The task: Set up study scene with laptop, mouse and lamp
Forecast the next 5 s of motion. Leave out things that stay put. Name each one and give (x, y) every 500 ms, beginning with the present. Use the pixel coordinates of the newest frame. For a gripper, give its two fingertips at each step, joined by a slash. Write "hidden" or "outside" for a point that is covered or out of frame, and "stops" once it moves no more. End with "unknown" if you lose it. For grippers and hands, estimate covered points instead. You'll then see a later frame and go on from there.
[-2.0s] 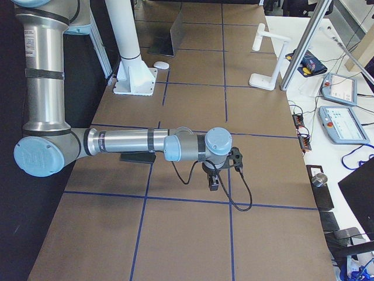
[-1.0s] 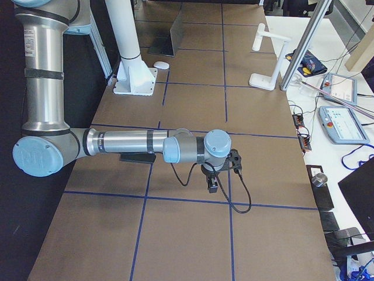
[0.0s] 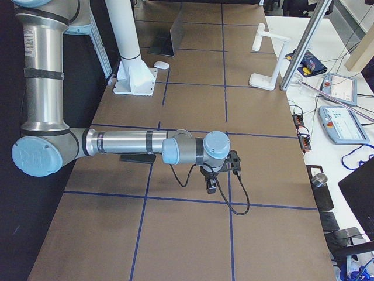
grey laptop: (169, 38) (169, 38) (169, 38) (169, 38) (169, 38) (169, 38) (169, 38) (170, 39) (183, 43) (196, 47) (204, 57)
robot's left gripper: outside outside outside/(187, 1) (175, 4)/(182, 8) (172, 11)/(181, 15) (170, 15)/(179, 19) (172, 19)/(178, 21) (177, 20)/(178, 20) (188, 19)/(189, 19) (204, 25)/(204, 25) (216, 35)/(216, 35)
robot's right gripper: (205, 169)/(209, 188) (205, 169)/(208, 189) (199, 174)/(203, 194) (198, 177)/(202, 197) (199, 175)/(203, 195) stops

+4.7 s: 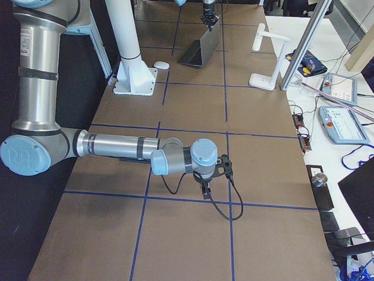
grey laptop: (202, 49) (206, 64) (210, 79) (215, 80) (219, 80) (222, 80) (225, 79) stops
robot's left gripper: (209, 29)/(210, 29) (220, 42)/(220, 42) (224, 57)/(225, 57) (230, 60)/(231, 60) (233, 60)/(233, 60) (237, 58)/(239, 57) (231, 54)/(242, 53) (216, 44)/(230, 44) (193, 46)/(204, 49) (188, 46)/(196, 51) (181, 44)/(183, 51)
robot's right gripper: (201, 174)/(205, 193) (200, 174)/(205, 194) (200, 175)/(205, 194) (200, 175)/(205, 195) (200, 175)/(204, 195) (199, 175)/(204, 195) (200, 174)/(204, 194) (204, 162)/(205, 180) (190, 151)/(189, 169) (176, 148)/(172, 164) (165, 149)/(160, 164)

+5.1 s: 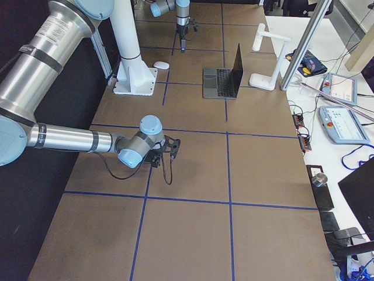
black mouse pad: (138, 155) (138, 155) (138, 155) (138, 155) (138, 155) (142, 147) (146, 139) (162, 130) (186, 120) (210, 110) (215, 109)
robot's left gripper: (181, 44)/(182, 51) (177, 40)/(177, 46) (177, 39)/(177, 45) (177, 38)/(177, 45) stops
robot's right gripper: (165, 149)/(159, 164) (155, 149)/(150, 162) (151, 151)/(147, 163) (150, 154)/(146, 165) (149, 157)/(146, 166) (148, 161)/(148, 162) (154, 149)/(154, 149) (173, 133)/(173, 133) (204, 121)/(204, 121) (221, 113)/(221, 113) (228, 108)/(228, 108)

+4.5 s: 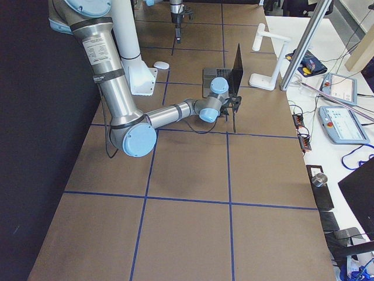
white computer mouse: (161, 65) (161, 65) (161, 65) (161, 65) (161, 65) (161, 65) (161, 65) (161, 65) (161, 65) (165, 64) (171, 66)
black mouse pad: (213, 109) (216, 109) (218, 109) (220, 109) hidden hidden hidden hidden hidden hidden hidden
robot's left gripper: (179, 36)/(178, 42) (179, 36)/(178, 42) (175, 39)/(173, 45) (169, 44)/(165, 50) (166, 50)/(162, 57) (166, 56)/(161, 62) (163, 57)/(158, 64) (163, 59)/(158, 66) (163, 61)/(158, 67) (164, 62)/(161, 66) (172, 62)/(169, 66)
robot's right gripper: (222, 112)/(222, 112) (228, 108)/(228, 108) (230, 104)/(229, 109) (238, 100)/(233, 113) (240, 103)/(235, 117) (239, 104)/(234, 118) (238, 104)/(233, 118) stops

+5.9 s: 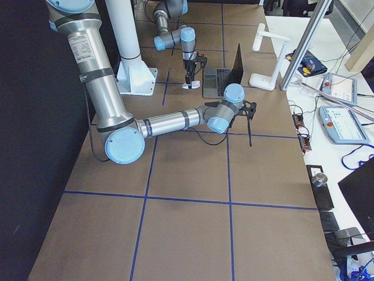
white computer mouse: (191, 85) (200, 93) (209, 101) (216, 106) (218, 106) (219, 106) hidden hidden hidden (221, 106) (221, 106)
robot's left gripper: (192, 83)/(190, 88) (204, 96)/(202, 101) (212, 103)/(211, 108) (218, 102)/(218, 108) (220, 101)/(220, 107) (221, 99)/(221, 108) (224, 97)/(224, 105) (228, 89)/(228, 95) (225, 75)/(225, 80) (225, 58)/(224, 61) (231, 31)/(229, 34)
robot's right gripper: (235, 109)/(230, 124) (233, 114)/(228, 129) (230, 116)/(226, 131) (230, 116)/(226, 131) (230, 115)/(226, 130) (230, 114)/(226, 129) (229, 114)/(225, 129) (231, 115)/(227, 131) (234, 120)/(229, 136) (233, 130)/(229, 147) (224, 153)/(224, 172)

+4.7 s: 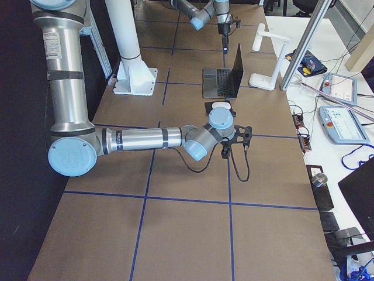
robot's left gripper: (227, 47)/(226, 50) (232, 23)/(229, 27) (232, 6)/(229, 11) outside outside outside outside stops
robot's right gripper: (231, 139)/(228, 157) (217, 163)/(218, 182) (205, 166)/(207, 185) (202, 167)/(204, 187) (200, 168)/(202, 188) (202, 168)/(205, 187) (204, 166)/(207, 185) (203, 165)/(206, 184) (204, 169)/(206, 190) (203, 170)/(205, 191) (201, 171)/(204, 191)

